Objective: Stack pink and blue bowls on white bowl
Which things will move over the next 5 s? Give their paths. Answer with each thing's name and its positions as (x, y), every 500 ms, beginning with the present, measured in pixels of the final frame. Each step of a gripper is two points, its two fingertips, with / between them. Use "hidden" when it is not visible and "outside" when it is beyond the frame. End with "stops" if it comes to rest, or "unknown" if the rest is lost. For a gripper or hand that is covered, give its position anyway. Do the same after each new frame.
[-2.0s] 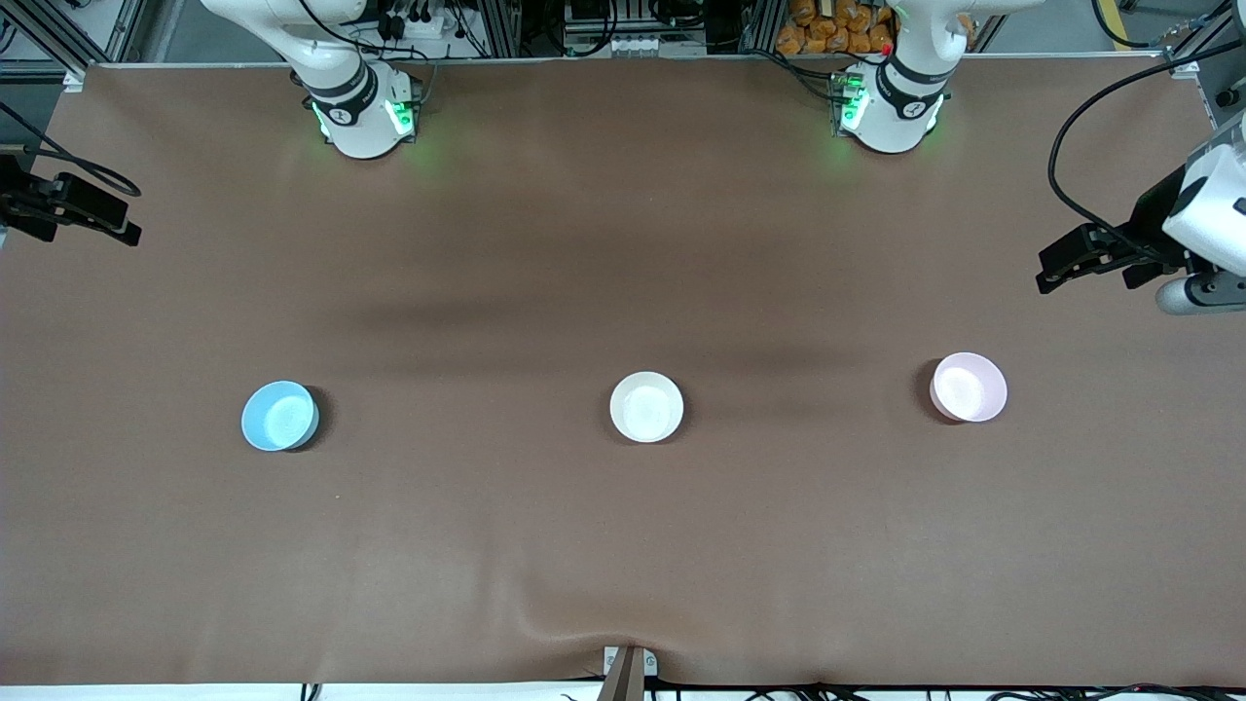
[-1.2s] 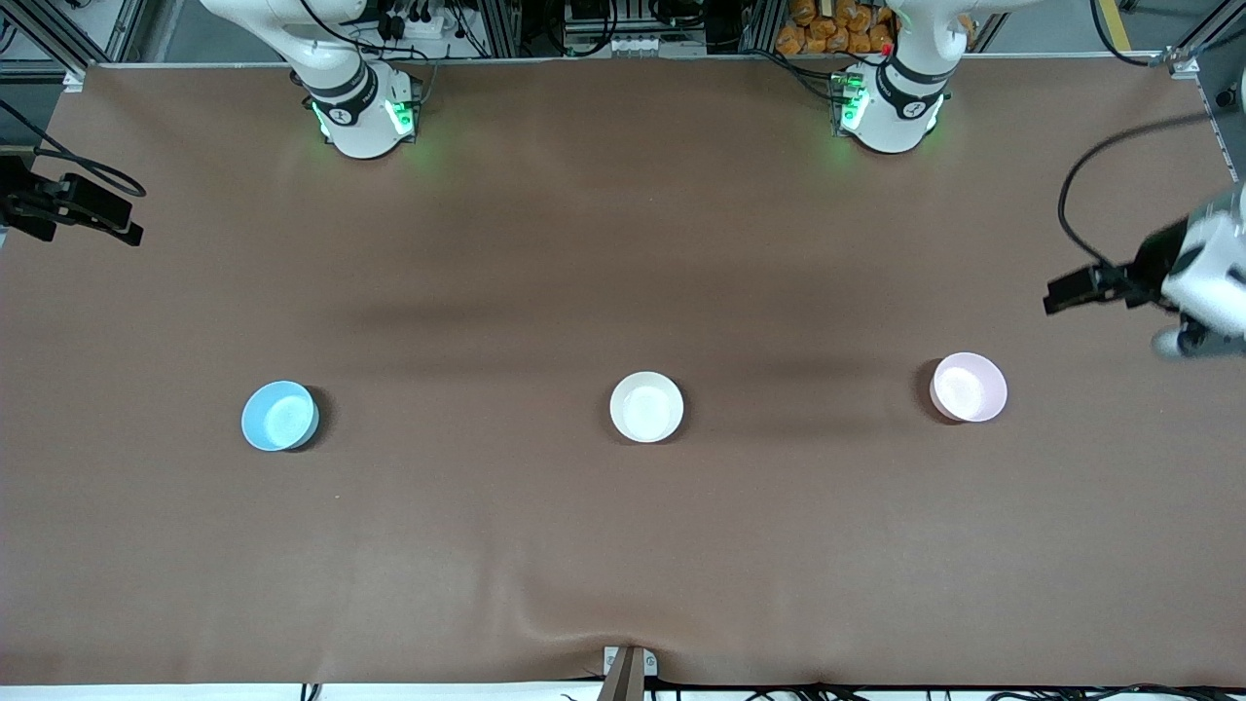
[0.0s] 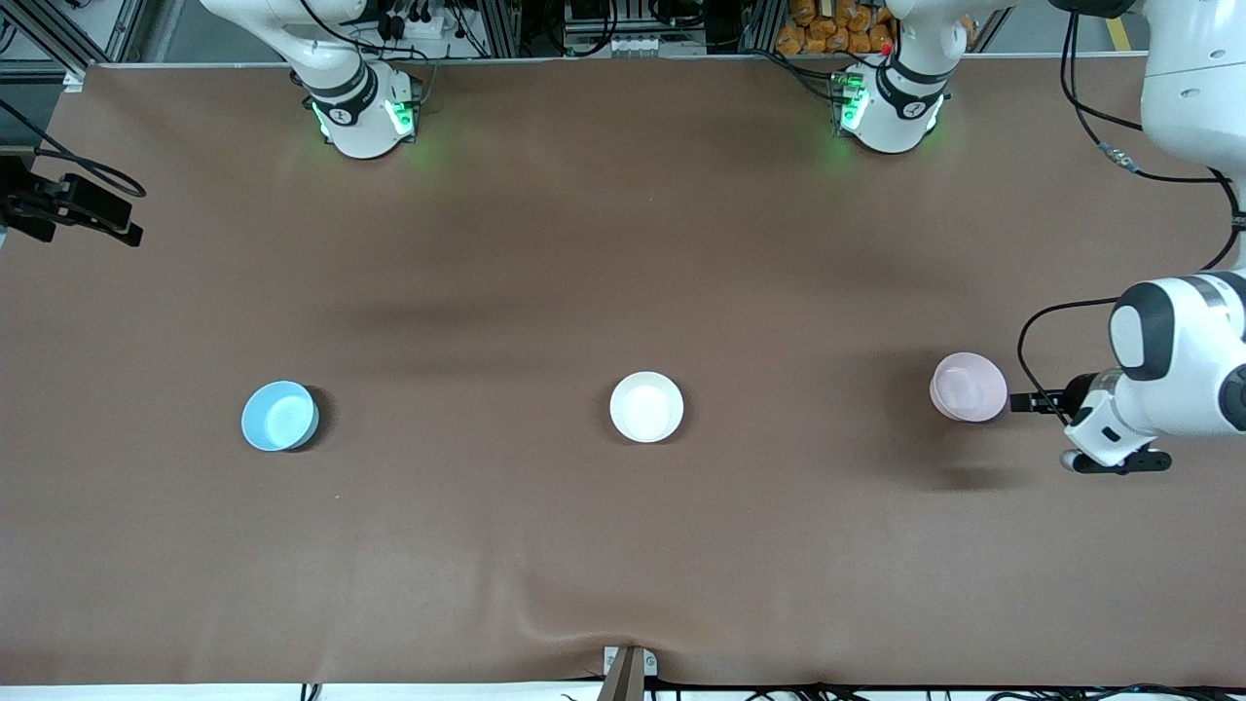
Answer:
pink bowl: (968, 388) (968, 388) (968, 388) (968, 388) (965, 393) (946, 398) (866, 400) (749, 400) (673, 407) (654, 405) (649, 403)
robot's left gripper: (1014, 404)/(1061, 402) (1000, 398)/(1038, 397) (993, 393)/(1026, 392) (994, 392)/(1011, 392) (1001, 392)/(1002, 392) (984, 395)/(985, 395) (916, 404)/(917, 404) (781, 391)/(782, 391) (707, 403)/(709, 403) (687, 401)/(688, 400) (683, 398)/(685, 398)
robot's right gripper: (57, 235)/(137, 239) (57, 235)/(137, 239) (58, 235)/(138, 239) (59, 256)/(134, 263) (93, 290)/(161, 299) (115, 319)/(177, 329) (117, 371)/(179, 378) (134, 416)/(194, 420) (182, 425)/(239, 426) (192, 418)/(245, 420) (212, 406)/(261, 407)

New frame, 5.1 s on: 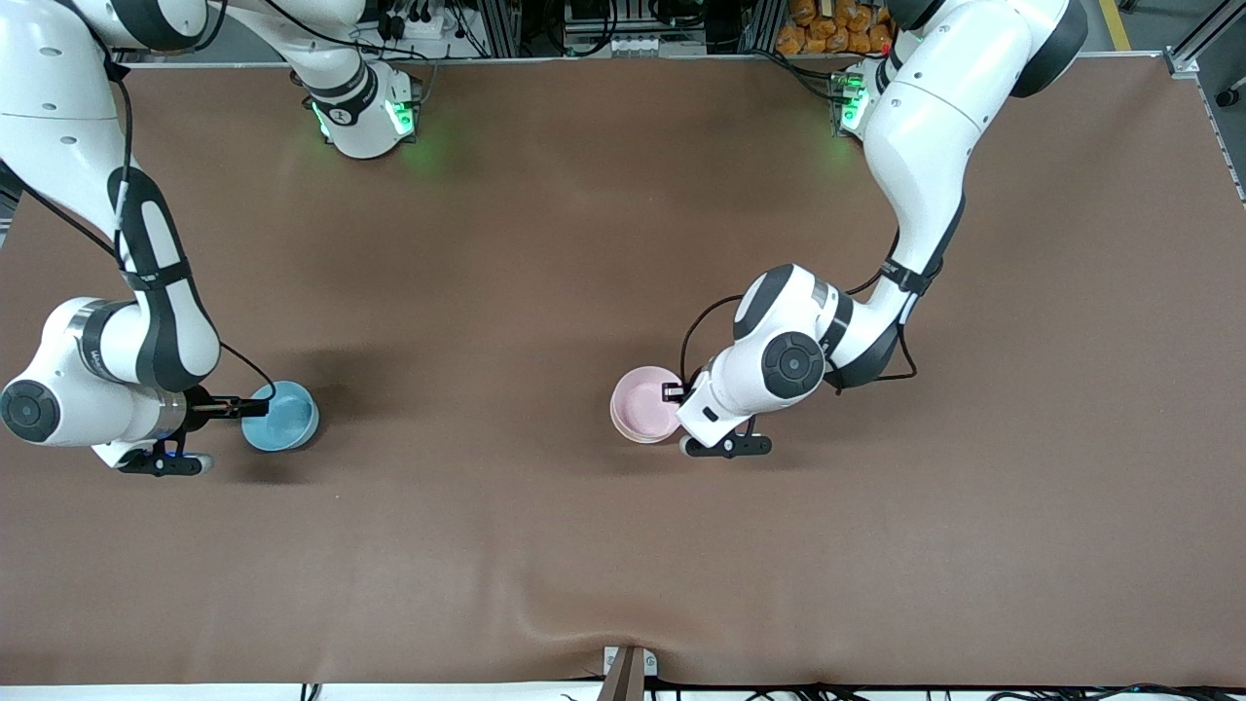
blue bowl: (280, 417) (280, 417) (280, 417) (278, 418) (276, 420) (278, 425) (309, 425) (404, 406) (498, 388) (574, 376) (605, 396)
robot's left gripper: (682, 398)/(684, 398) (679, 399)/(680, 399) (672, 400)/(686, 400) (655, 409)/(703, 409) (732, 426)/(789, 419) (805, 424)/(865, 414) (905, 366)/(972, 353) (988, 255)/(1073, 243) (1051, 249)/(1134, 243) (1068, 241)/(1153, 241) (1066, 242)/(1152, 242)
robot's right gripper: (213, 405)/(262, 407) (215, 407)/(263, 408) (226, 411)/(262, 412) (236, 412)/(258, 413) (246, 414)/(248, 414) (233, 428)/(235, 428) (272, 429)/(273, 429) (371, 411)/(372, 411) (463, 372)/(464, 373) (549, 353)/(550, 354) (580, 377)/(582, 379)

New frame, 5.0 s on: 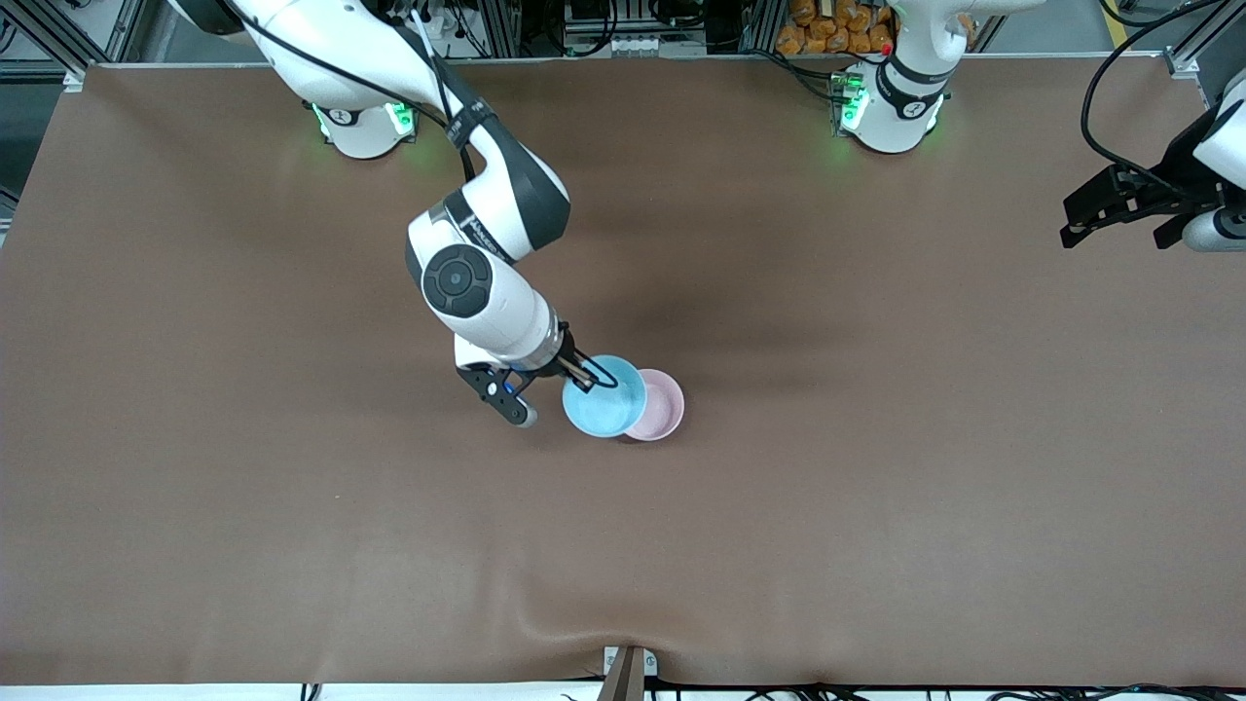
blue bowl: (604, 395) (622, 403) (631, 402) (639, 400) stops
robot's right gripper: (579, 374)/(580, 375) (593, 386)/(595, 387) (604, 378)/(606, 379) (616, 376)/(618, 377) (619, 381)/(620, 382) (618, 382)/(620, 383) (618, 379)/(624, 382) (603, 369)/(643, 388) (553, 410)/(601, 431) (433, 428)/(487, 443) (254, 378)/(315, 380)

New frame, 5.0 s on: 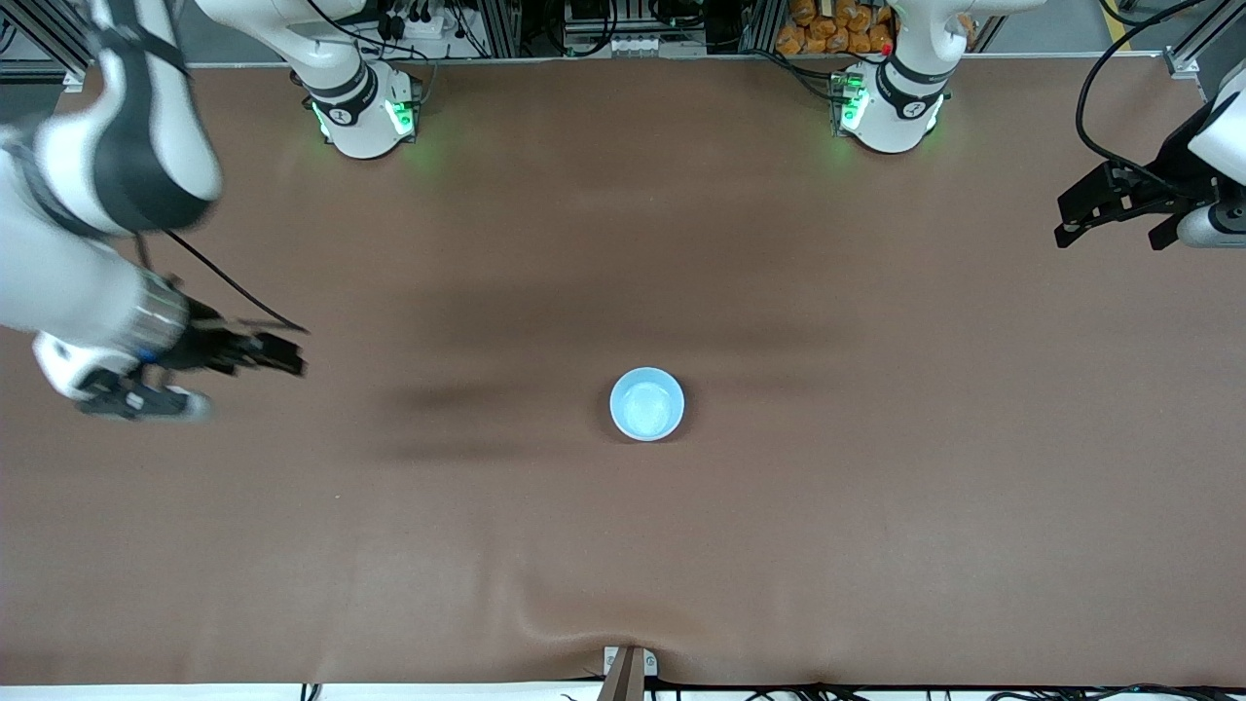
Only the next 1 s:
robot's right gripper: (241, 370)/(303, 371) (131, 294)/(202, 289) (121, 274)/(194, 269)

